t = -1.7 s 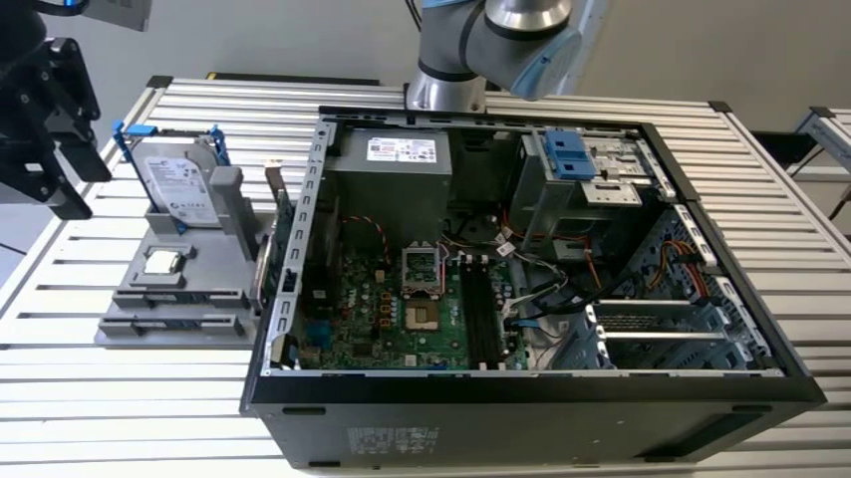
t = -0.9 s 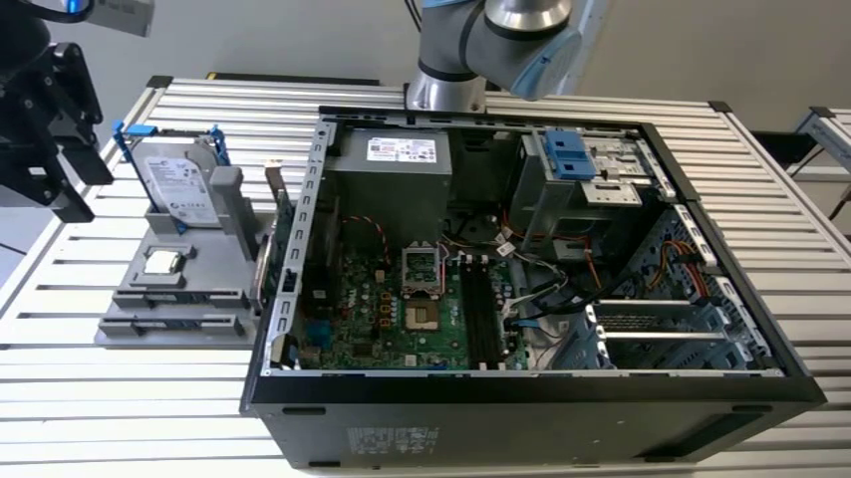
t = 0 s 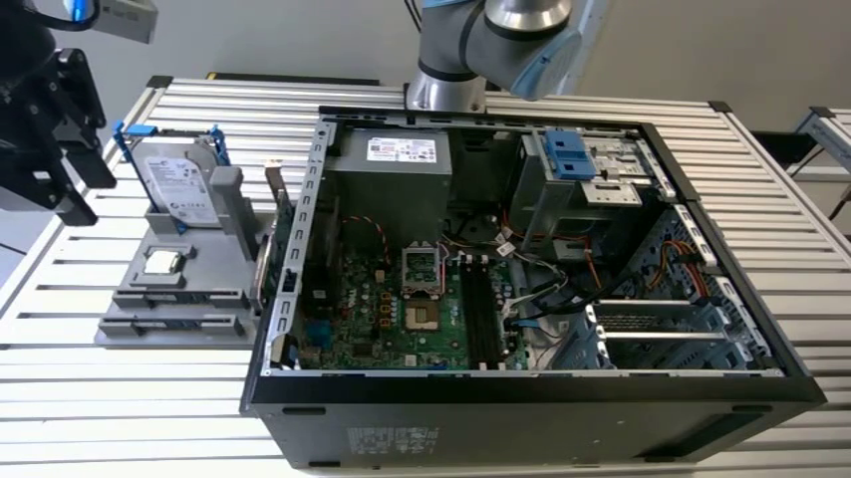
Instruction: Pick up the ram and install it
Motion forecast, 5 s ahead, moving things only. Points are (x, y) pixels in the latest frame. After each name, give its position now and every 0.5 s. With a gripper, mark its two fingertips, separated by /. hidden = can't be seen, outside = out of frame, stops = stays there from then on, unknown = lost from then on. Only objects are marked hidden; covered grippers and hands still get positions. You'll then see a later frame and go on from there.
gripper: (106, 157)/(66, 234) (108, 160)/(69, 237) (110, 164)/(71, 240) (111, 166)/(73, 243) (113, 169)/(75, 246) (115, 173)/(77, 249) (116, 176)/(78, 252) (117, 179)/(79, 255) (118, 182)/(81, 257) stops

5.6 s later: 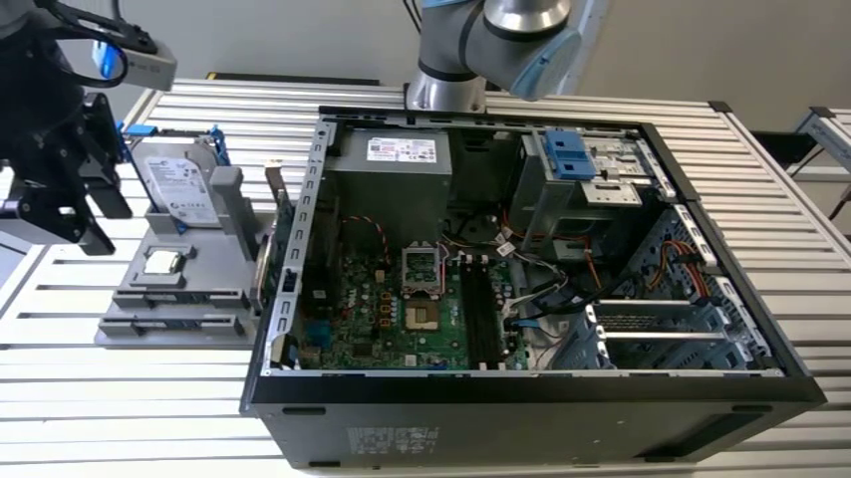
gripper: (123, 190)/(86, 265) (124, 193)/(88, 268) (126, 196)/(90, 270) (127, 198)/(92, 272) (127, 199)/(92, 273) (128, 201)/(93, 275) (129, 203)/(94, 277) (130, 206)/(95, 280) (131, 211)/(96, 284) (132, 215)/(97, 288) (134, 219)/(98, 292)

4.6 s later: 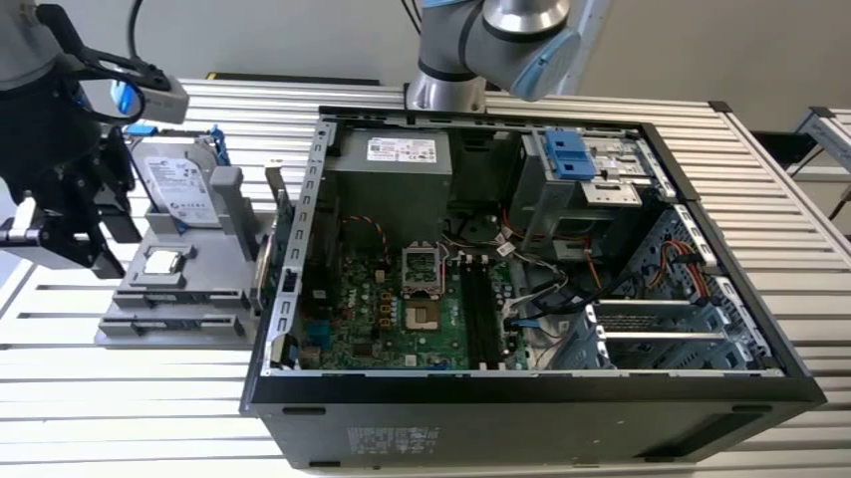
gripper: (133, 216)/(97, 289) (134, 219)/(99, 292) (135, 222)/(100, 295) (136, 223)/(101, 296) (137, 225)/(102, 298) (137, 227)/(103, 299) stops

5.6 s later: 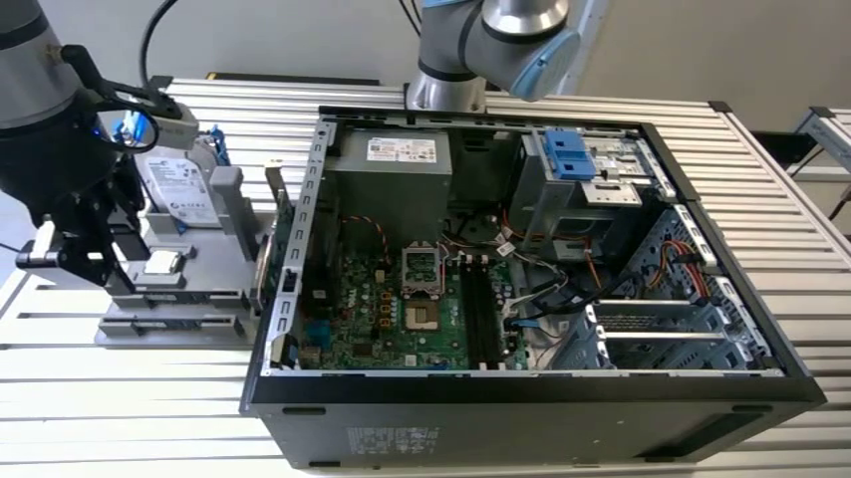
gripper: (142, 234)/(110, 306) (144, 236)/(111, 308) (145, 238)/(113, 310) (146, 240)/(114, 311) (148, 241)/(116, 312) (150, 244)/(119, 315) (151, 246)/(121, 317) (152, 248)/(122, 319) stops

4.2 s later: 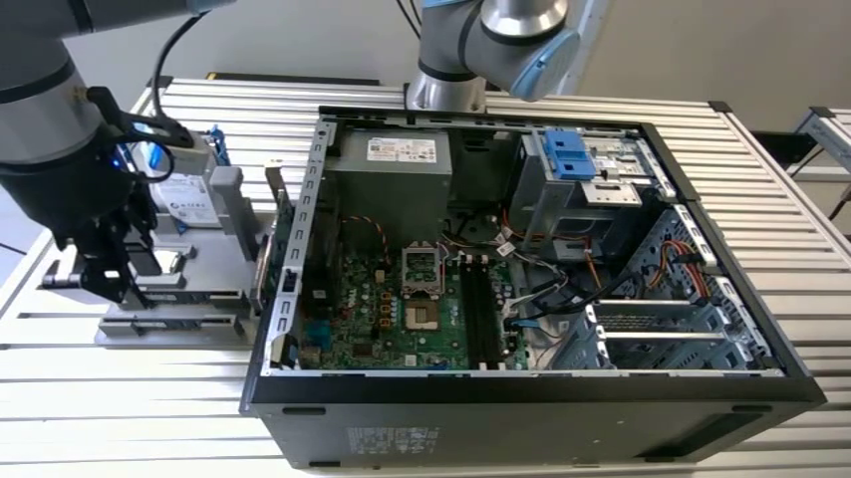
gripper: (153, 250)/(124, 321) (154, 252)/(125, 322) (155, 253)/(126, 323) (155, 253)/(126, 323) (156, 254)/(127, 324) (156, 256)/(128, 326) (157, 258)/(129, 327) (158, 260)/(130, 329) (159, 262)/(130, 332) stops

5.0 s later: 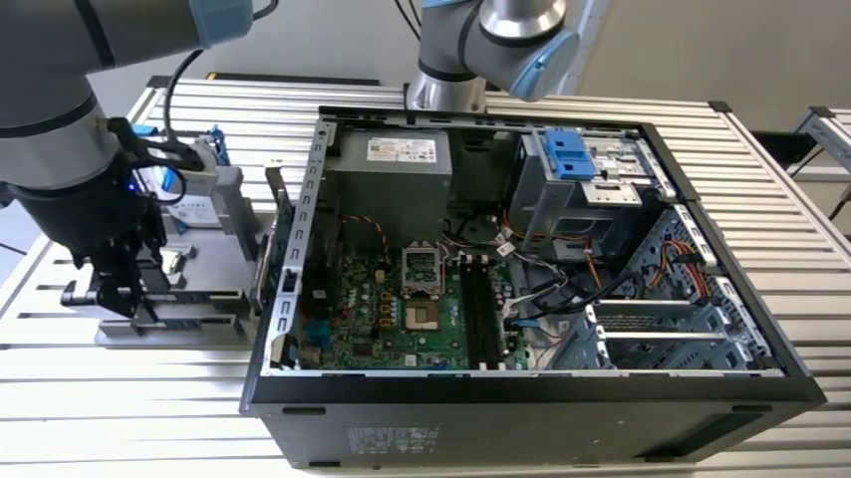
gripper: (162, 266)/(135, 335) (165, 265)/(138, 332) (168, 265)/(141, 331) (169, 267)/(143, 333) (170, 271)/(144, 336) (171, 273)/(146, 338) (173, 276)/(147, 341) (174, 279)/(149, 343) (176, 282)/(151, 346) stops

